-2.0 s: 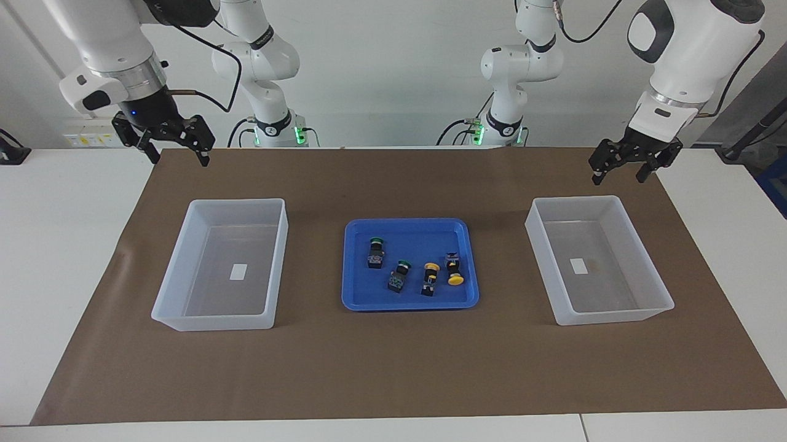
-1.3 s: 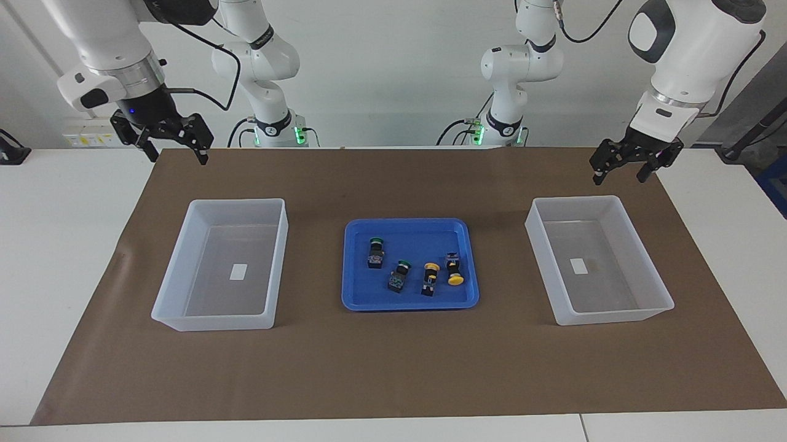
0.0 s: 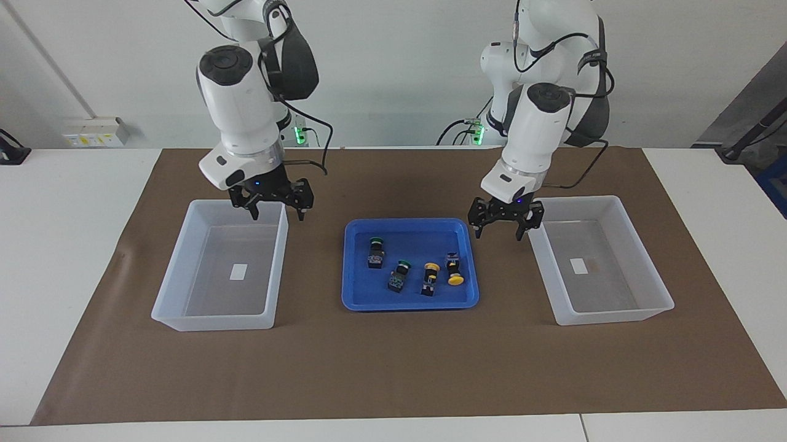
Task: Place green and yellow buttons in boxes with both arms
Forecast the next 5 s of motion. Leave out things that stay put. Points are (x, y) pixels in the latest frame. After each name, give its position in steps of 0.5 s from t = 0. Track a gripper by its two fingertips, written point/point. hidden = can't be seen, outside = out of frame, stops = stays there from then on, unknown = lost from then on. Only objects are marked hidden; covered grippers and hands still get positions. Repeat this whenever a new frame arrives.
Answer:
green button: (375, 253) (375, 253) (375, 253) (375, 253) (375, 253) (370, 253) (311, 254) (242, 272) (217, 281) (223, 287) (224, 287)
yellow button: (454, 269) (454, 269) (454, 269) (454, 269) (451, 270) (528, 255) (598, 262) (591, 280) (574, 291) stops
robot's left gripper: (480, 237)/(517, 239) (455, 258)/(490, 260) (451, 263)/(480, 263) (441, 266)/(468, 266) (445, 266)/(456, 267) (519, 248)/(531, 247) (590, 256)/(603, 255) (582, 278)/(594, 278) (575, 283)/(608, 282) (564, 255)/(604, 256) (482, 254)/(520, 258)
robot's right gripper: (259, 217)/(300, 218) (314, 240)/(352, 239) (346, 251)/(380, 248) (358, 255)/(391, 252) (363, 256)/(385, 253) (367, 254)/(382, 253) (305, 252)/(322, 254) (226, 269)/(244, 270) (213, 281)/(230, 282) (208, 273)/(245, 276) (263, 258)/(299, 265)

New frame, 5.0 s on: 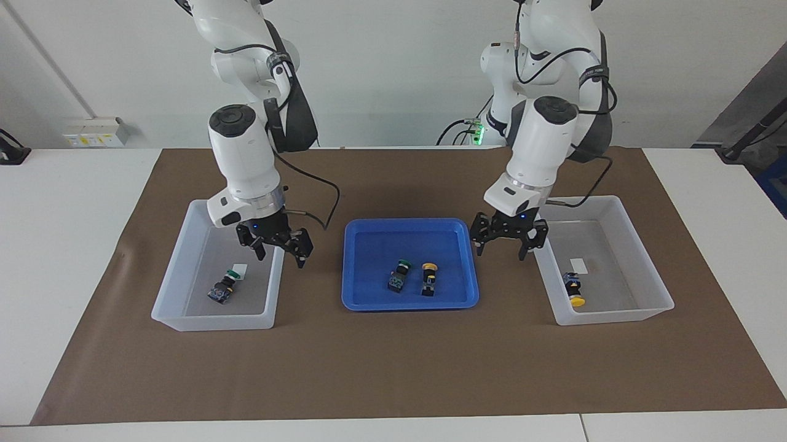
green button: (398, 276) (398, 276) (398, 276) (398, 276) (398, 276) (398, 276) (377, 269) (298, 253) (248, 245) (241, 246) (247, 252)
yellow button: (429, 279) (429, 279) (431, 279) (476, 266) (570, 260) (609, 278) (596, 295) stops
robot's left gripper: (482, 254)/(520, 258) (425, 282)/(459, 288) (425, 288)/(438, 290) (470, 274)/(483, 275) (567, 265)/(580, 265) (603, 287)/(616, 286) (592, 302)/(610, 301) (598, 283)/(634, 281) (574, 230)/(613, 230) (600, 191)/(644, 192) (602, 184)/(646, 184)
robot's right gripper: (263, 258)/(299, 265) (274, 259)/(309, 267) (309, 255)/(342, 265) (339, 258)/(371, 266) (381, 272)/(413, 279) (383, 280)/(407, 285) (380, 276)/(395, 279) (286, 255)/(304, 256) (228, 248)/(244, 247) (235, 251)/(250, 249) (215, 249)/(251, 246)

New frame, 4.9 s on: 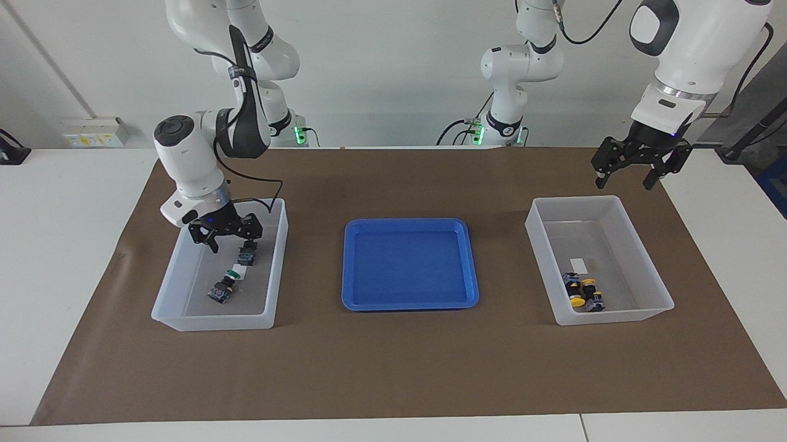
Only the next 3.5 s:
robot's right gripper: (218, 250)/(253, 247) (188, 221)/(229, 223) (153, 174)/(198, 179) (132, 156)/(177, 163) (144, 155)/(189, 160) stops

